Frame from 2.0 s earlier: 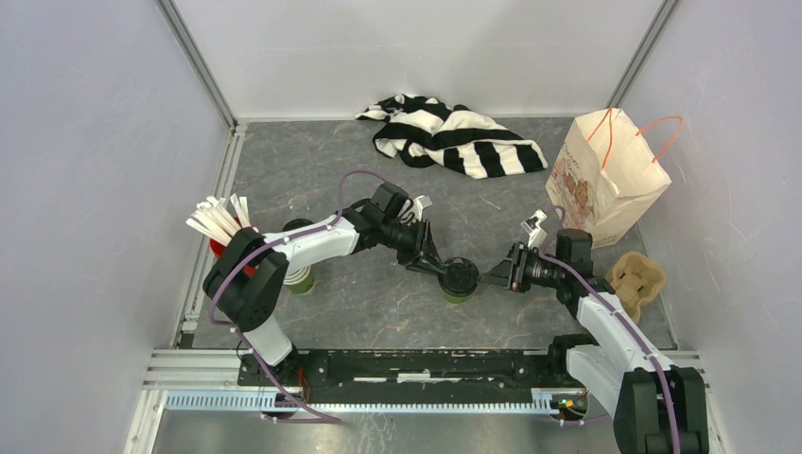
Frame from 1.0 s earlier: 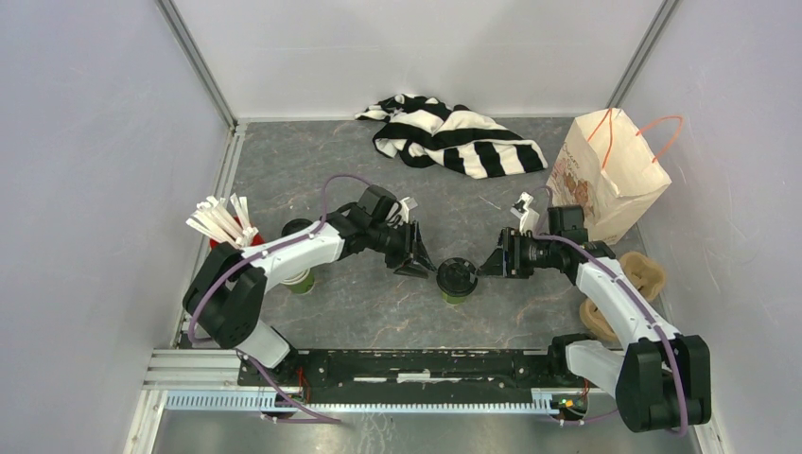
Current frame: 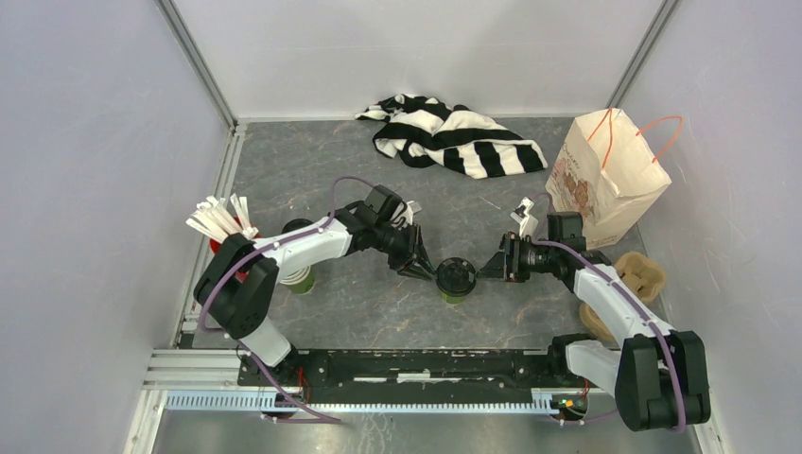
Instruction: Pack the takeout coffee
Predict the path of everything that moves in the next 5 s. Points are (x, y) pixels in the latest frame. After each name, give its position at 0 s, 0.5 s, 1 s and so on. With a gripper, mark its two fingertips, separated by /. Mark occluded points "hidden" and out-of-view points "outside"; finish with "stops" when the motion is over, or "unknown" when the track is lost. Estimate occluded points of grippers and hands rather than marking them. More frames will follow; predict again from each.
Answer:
robot's left gripper: (432, 279)/(436, 277) (431, 282)/(434, 281) (432, 273)/(437, 272) (422, 273)/(433, 272) (424, 266)/(448, 262) (434, 245)/(458, 243) (424, 215)/(448, 221) (414, 227)/(438, 240) (411, 232)/(436, 246) stops
robot's right gripper: (475, 276)/(482, 277) (475, 279)/(482, 281) (476, 274)/(485, 276) (480, 272)/(493, 274) (483, 259)/(503, 260) (513, 251)/(546, 249) (561, 263)/(596, 277) (587, 286)/(610, 304) (588, 290)/(603, 299) stops

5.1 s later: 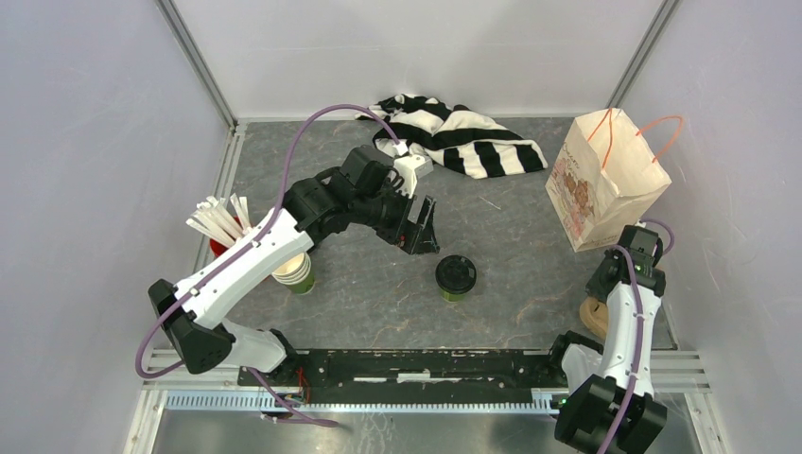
brown cardboard cup carrier: (623, 295) (628, 292) (649, 280) (682, 168) (557, 149) (450, 179) (405, 204) (400, 201) (398, 202) (396, 204) (373, 180)
robot's left gripper: (413, 234)/(438, 250) (414, 235)/(438, 252) (414, 241)/(437, 257) (408, 241)/(432, 255) (397, 214)/(422, 218) (358, 163)/(375, 147) (365, 174)/(374, 163) (364, 186)/(373, 175) (369, 182)/(371, 180) (368, 183)/(368, 183) (333, 161)/(333, 161)
robot's right gripper: (592, 293)/(599, 298) (600, 286)/(608, 291) (618, 279)/(623, 283) (635, 210)/(642, 213) (549, 172)/(555, 170) (457, 223)/(461, 219) (427, 243)/(429, 237) (428, 237)/(430, 232) (424, 241)/(426, 236) (425, 243)/(438, 224) (494, 198)/(539, 186)

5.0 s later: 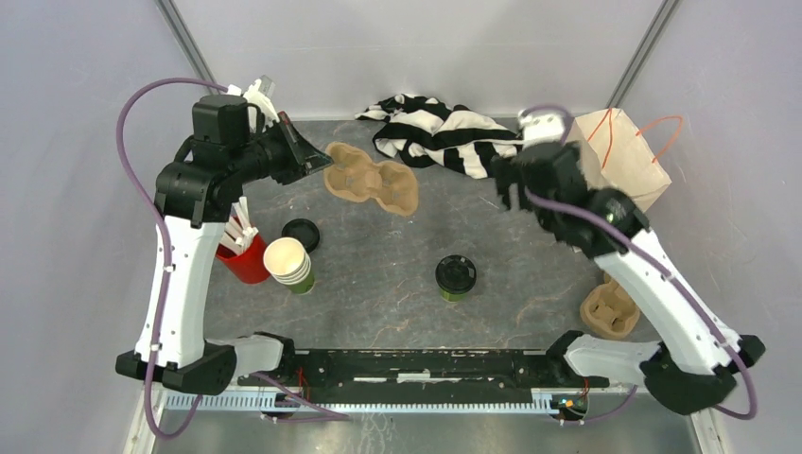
paper bag with orange handles: (606, 178) (604, 179) (600, 181) (512, 183) (439, 184) (437, 164) (441, 168) (441, 166) (440, 165) (438, 165) (433, 171)
brown cardboard cup carrier: (371, 178) (374, 186) (376, 193) (360, 186) (343, 174) (341, 159) (335, 153) (320, 150) (328, 150) (337, 155) (346, 150)
robot's left gripper: (332, 160)/(332, 160) (341, 173)/(341, 173) (340, 170)/(340, 170) (340, 169)/(340, 169) (299, 163)/(299, 163) (302, 149)/(302, 149) (295, 145)/(295, 145) (276, 142)/(276, 142) (288, 142)/(288, 142) (297, 146)/(297, 146) (287, 141)/(287, 141)
robot's right gripper: (505, 187)/(551, 178) (604, 132)/(652, 134) (584, 130)/(585, 130) (466, 171)/(466, 171) (426, 187)/(430, 178) (437, 163)/(468, 147) (509, 114)/(547, 118) (486, 137)/(516, 137) (484, 139)/(502, 139) (485, 130)/(485, 130) (473, 129)/(473, 129)

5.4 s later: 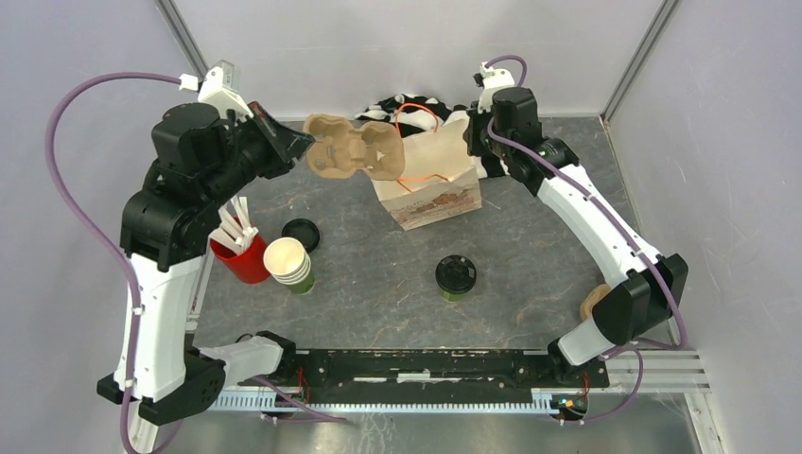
paper bag with orange handles: (429, 176) (420, 183) (405, 193) (398, 200) stops
brown cardboard cup carrier: (353, 147) (362, 153) (365, 166) (376, 179) (385, 185) (389, 187) (393, 192) (394, 196) (392, 197) (392, 198) hidden
robot's left gripper: (312, 137)/(312, 137) (323, 137)/(323, 137) (326, 154)/(326, 154) (338, 162)/(338, 162) (350, 169)/(350, 169) (358, 169)/(358, 169) (364, 179)/(364, 179) (365, 180)/(365, 180) (364, 179)/(364, 179) (369, 181)/(369, 181) (365, 189)/(371, 183)
robot's right gripper: (466, 134)/(466, 134) (460, 143)/(460, 143) (444, 154)/(444, 154) (439, 160)/(439, 160) stops

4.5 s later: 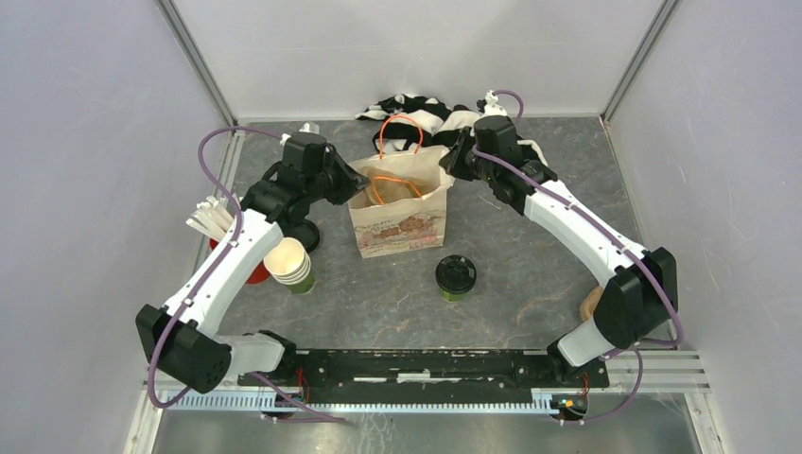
robot's left gripper: (369, 181)/(369, 181) (366, 188)/(370, 184) (342, 166)/(366, 147) (339, 184)/(359, 171) (353, 176)/(353, 176) (340, 185)/(355, 178) (305, 168)/(340, 152) (292, 183)/(328, 168) (298, 183)/(333, 169) stops
robot's right gripper: (442, 162)/(442, 162) (442, 160)/(442, 160) (444, 161)/(444, 161) (435, 158)/(456, 156) (448, 165)/(448, 165) (443, 174)/(457, 170) (462, 161)/(504, 149) (454, 267)/(489, 252) (435, 276)/(473, 265) stops

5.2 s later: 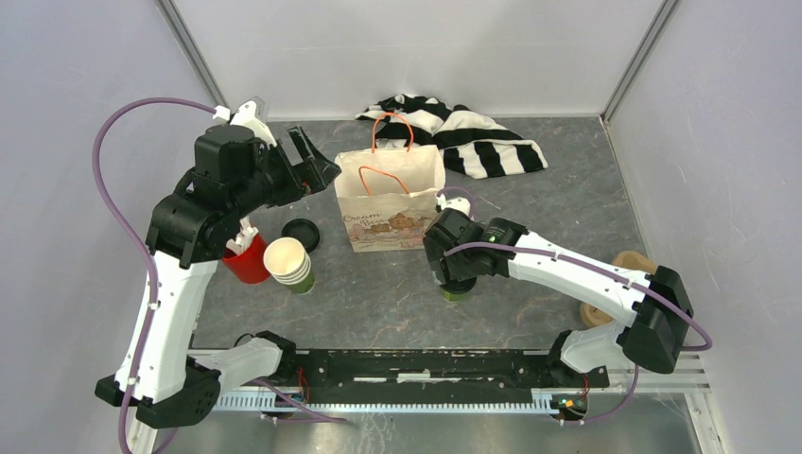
green coffee cup with black lid: (456, 277) (456, 277) (456, 277) (462, 263) (473, 250) (483, 236) (482, 218) (476, 215) (470, 232) (464, 250) (448, 260)
paper bag with orange handles: (390, 198) (390, 198) (390, 198) (390, 198) (390, 198) (390, 198) (390, 202) (389, 212) (388, 225) (386, 239) (385, 243)
robot's left gripper: (302, 181)/(337, 168) (302, 181)/(337, 168) (303, 183)/(337, 170) (302, 183)/(337, 169) (322, 183)/(352, 171) (329, 179)/(349, 174) (344, 171)/(344, 171) (338, 199)/(338, 199) (339, 215)/(339, 215) (343, 222)/(343, 222) (342, 222)/(342, 222)
robot's right gripper: (441, 276)/(476, 265) (440, 275)/(473, 265) (441, 275)/(474, 265) (449, 267)/(479, 255) (473, 253)/(503, 236) (482, 249)/(511, 226) (486, 231)/(515, 204) (481, 229)/(505, 196) (484, 243)/(505, 208) (474, 272)/(485, 232) (461, 282)/(466, 240)

